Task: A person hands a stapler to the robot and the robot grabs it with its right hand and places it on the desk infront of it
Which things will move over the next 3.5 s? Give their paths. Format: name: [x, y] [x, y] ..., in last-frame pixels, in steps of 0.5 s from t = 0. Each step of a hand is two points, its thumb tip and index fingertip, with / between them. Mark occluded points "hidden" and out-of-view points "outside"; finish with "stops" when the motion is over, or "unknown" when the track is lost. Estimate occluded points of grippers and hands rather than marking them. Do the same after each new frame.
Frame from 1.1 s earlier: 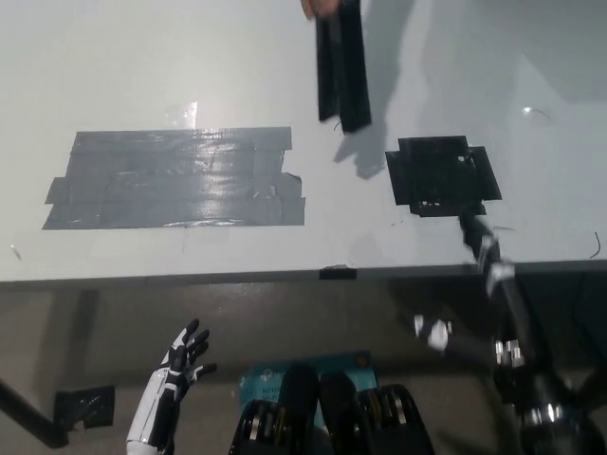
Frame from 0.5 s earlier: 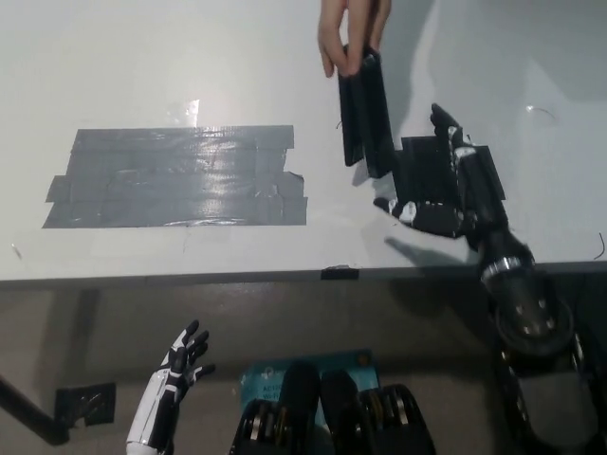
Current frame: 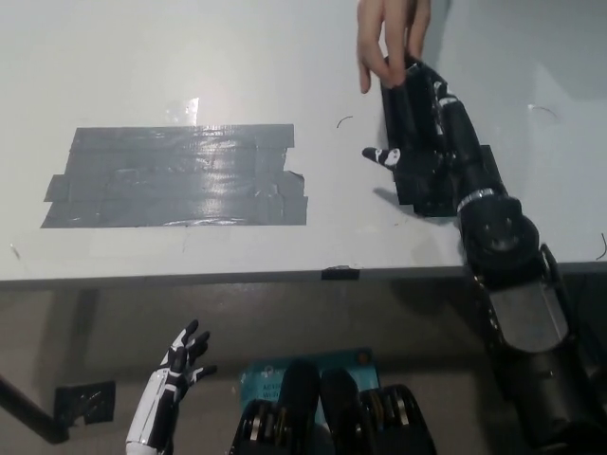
black stapler: [408, 118] [414, 113] [423, 109] [410, 121] [370, 182] [365, 186] [362, 192] [362, 192]
left robot hand: [181, 347]/[196, 321] [181, 344]/[196, 317] [181, 340]/[197, 314] [181, 338]/[200, 313] [182, 336]/[203, 312] [184, 334]/[210, 314] [186, 331]/[213, 312] [187, 323]/[215, 305]
right robot hand: [364, 153]/[414, 63] [368, 135]/[418, 62] [389, 117]/[430, 74] [381, 129]/[412, 88] [350, 194]/[350, 142] [352, 206]/[347, 142] [364, 218]/[359, 129] [382, 61]/[446, 0]
human hand: [414, 60]/[397, 83] [423, 58]/[408, 82] [431, 64]/[416, 87] outside outside outside outside outside

